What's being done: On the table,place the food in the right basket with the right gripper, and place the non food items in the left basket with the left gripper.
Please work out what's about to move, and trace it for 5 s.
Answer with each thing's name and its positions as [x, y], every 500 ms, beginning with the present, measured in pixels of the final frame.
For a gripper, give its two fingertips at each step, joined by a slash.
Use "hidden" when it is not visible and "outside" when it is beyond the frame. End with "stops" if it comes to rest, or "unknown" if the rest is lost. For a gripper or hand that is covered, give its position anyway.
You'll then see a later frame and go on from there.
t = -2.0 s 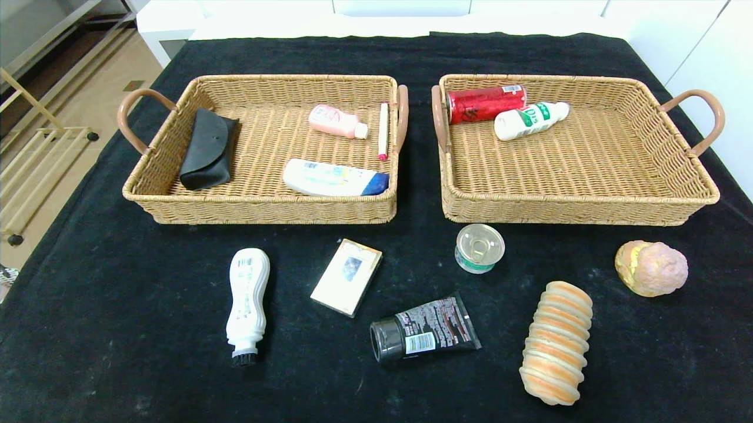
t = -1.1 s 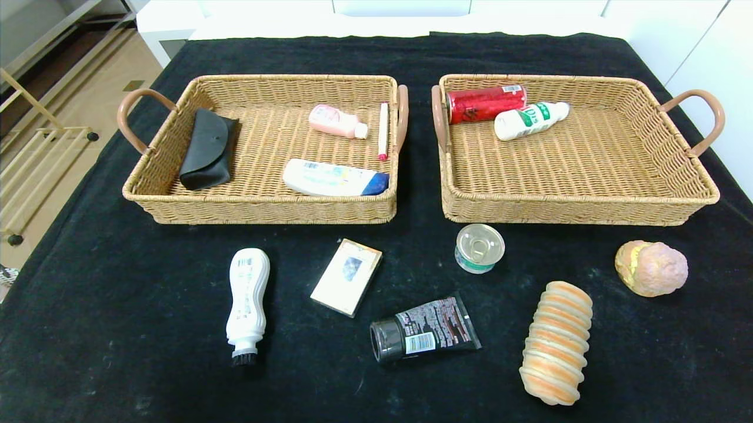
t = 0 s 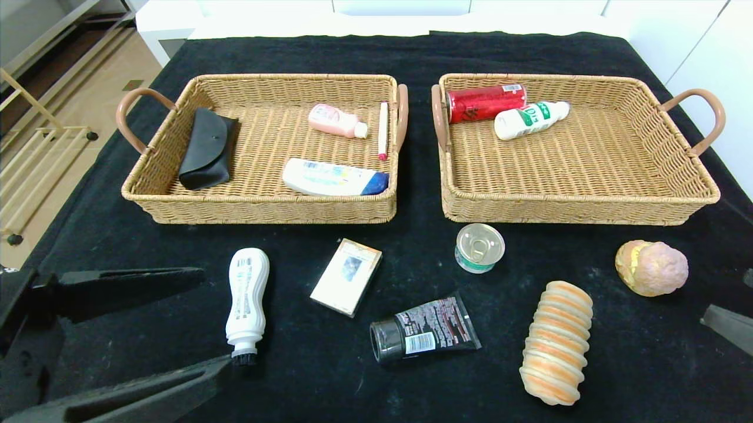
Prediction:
robot's left gripper: [195, 279]/[215, 371] [256, 244]/[302, 309] [250, 249]/[297, 309] [242, 245]/[291, 301] [238, 244]/[286, 301] [232, 240]/[281, 296] [232, 240]/[281, 296] [228, 237]/[276, 294] stops
robot's right gripper: [714, 311]/outside [691, 306]/[734, 274] [690, 299]/[738, 268] [685, 289]/[737, 260] [702, 241]/outside [670, 238]/[746, 251] [651, 249]/[725, 264] [637, 247]/[707, 265] [624, 255]/[692, 273] [618, 252]/[683, 270] [629, 258]/[665, 269]

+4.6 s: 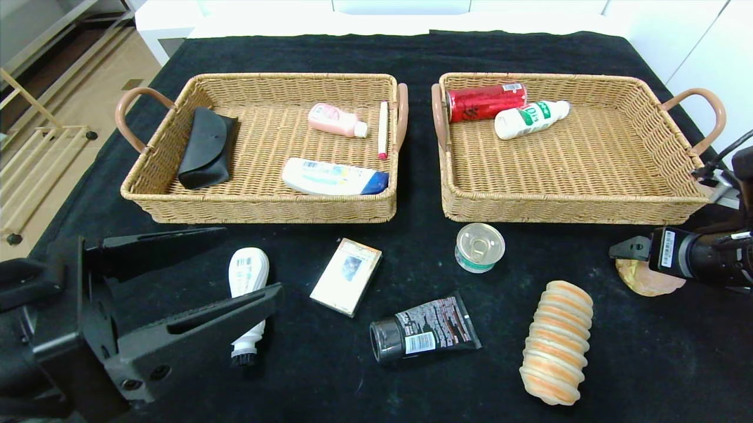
round cream puff bun: [652, 268] [652, 268] [652, 268] [654, 267] [660, 265] [676, 239] [674, 187] [649, 163] [623, 138] [604, 139] [590, 157]
robot's right gripper: [617, 252]/[683, 271] [630, 259]/[663, 269] [630, 262]/[662, 271] [631, 262]/[663, 271] [639, 255]/[672, 264] [658, 239]/[693, 247] [646, 169]/[682, 175] [607, 114]/[637, 122] [597, 117]/[625, 125] [591, 125]/[622, 133] [583, 125]/[631, 137]

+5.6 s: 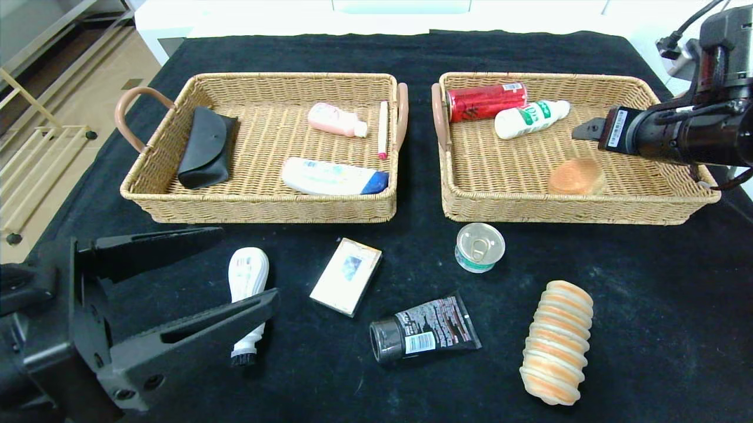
striped long bread roll: [557, 343] [557, 343] [557, 343] [557, 343] [557, 343] [557, 343] [557, 343] [557, 343] [557, 343] [562, 340] [578, 330]
robot's right gripper: [579, 133]/[636, 145] [581, 176]/[650, 190] [579, 234]/[651, 257] [550, 279]/[622, 303] [539, 301]/[609, 325] [532, 311]/[602, 334] [530, 319]/[592, 339] [548, 327]/[571, 334] [551, 330]/[569, 335] [554, 332]/[569, 336] [569, 315]/[584, 320]

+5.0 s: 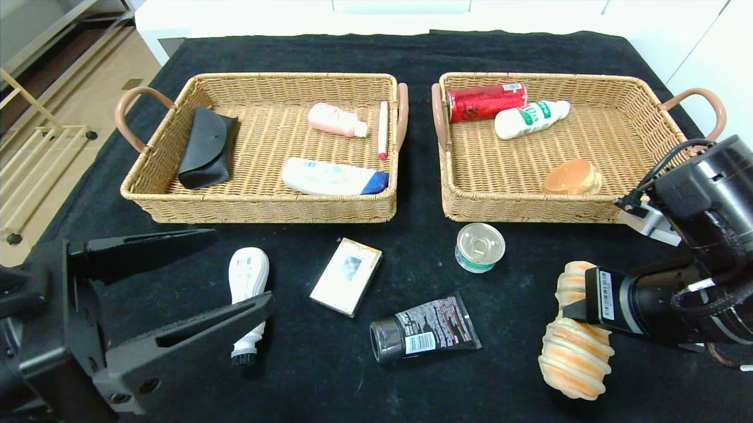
striped long bread roll: [578, 330] [605, 266] [586, 196] [564, 126] [556, 125] [549, 129] [542, 133] [532, 134] stops
robot's right gripper: [569, 315]/[584, 320] [595, 258]/[610, 262] [578, 180]/[592, 184] [560, 118]/[572, 123] [548, 101]/[558, 106] [534, 107]/[563, 118] [525, 106]/[571, 121] [521, 131]/[577, 142] [496, 176]/[566, 176] [460, 214]/[531, 215] [447, 233]/[515, 237]

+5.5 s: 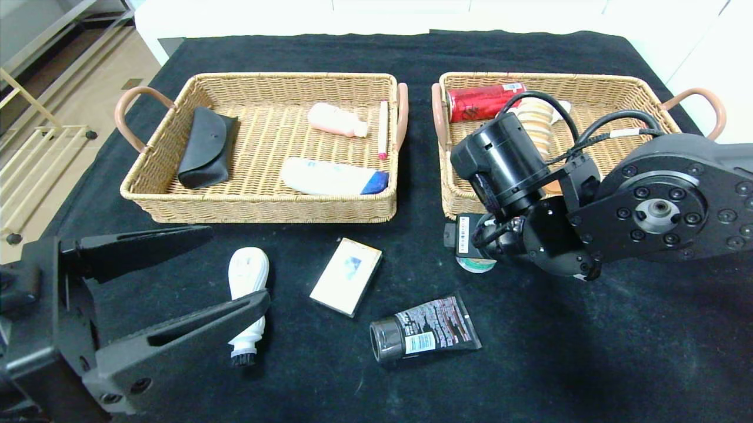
small tin can with green label: [479, 248] [479, 248] [479, 248] [479, 248] [479, 248] [483, 247] [503, 232] [546, 185] [588, 142] [617, 122] [605, 135]
robot's left gripper: [209, 235]/[258, 301] [209, 235]/[258, 301] [209, 235]/[258, 301] [210, 235]/[258, 301] [227, 242]/[278, 305] [211, 237]/[261, 303] stops
robot's right gripper: [453, 234]/[518, 239] [451, 236]/[515, 240] [449, 240]/[513, 244] [459, 241]/[502, 244] [458, 243]/[502, 246] [459, 243]/[502, 245] [477, 229]/[526, 232] [523, 180]/[574, 187] [563, 130]/[613, 140] [599, 109]/[647, 119] [601, 119]/[652, 130]

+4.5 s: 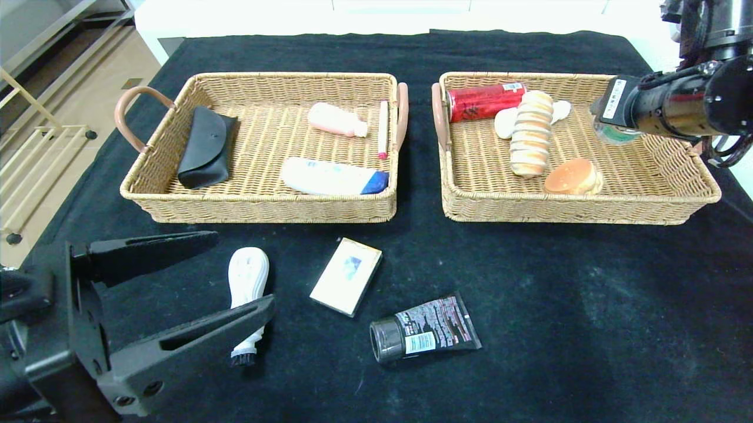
small tin can with green label: [618, 121] [606, 134] [593, 148] [584, 159] stops
robot's left gripper: [215, 240]/[264, 306] [216, 241]/[266, 307] [216, 240]/[265, 306] [216, 240]/[265, 307] [220, 260]/[268, 328] [228, 266]/[279, 331] [241, 285]/[295, 352] [240, 282]/[298, 343] [196, 272]/[262, 322] [164, 280]/[243, 298] [190, 299]/[266, 296]
robot's right gripper: [598, 110]/[646, 120] [601, 119]/[652, 129] [596, 119]/[657, 132] [584, 128]/[653, 140] [543, 223]/[606, 206] [507, 279]/[557, 234] [482, 328]/[523, 262] [501, 337]/[540, 275] [523, 331]/[558, 271] [533, 315]/[570, 261] [540, 312]/[578, 259]

